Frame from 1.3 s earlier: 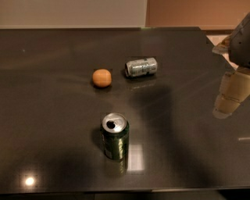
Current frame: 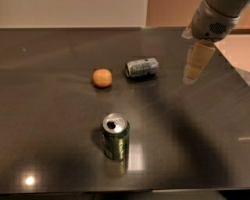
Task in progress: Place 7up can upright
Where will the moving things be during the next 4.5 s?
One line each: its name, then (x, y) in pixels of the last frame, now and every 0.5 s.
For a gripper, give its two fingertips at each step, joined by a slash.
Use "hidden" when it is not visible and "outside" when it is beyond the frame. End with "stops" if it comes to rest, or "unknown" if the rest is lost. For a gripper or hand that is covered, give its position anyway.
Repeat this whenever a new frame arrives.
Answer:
robot gripper with tan fingers: (188, 82)/(184, 36) (172, 77)/(167, 37) (160, 77)/(155, 40) (152, 79)/(146, 44) (147, 80)/(139, 47) (157, 85)/(146, 54) (163, 88)/(151, 56) (167, 88)/(154, 56) (168, 86)/(155, 54) (174, 76)/(160, 41)

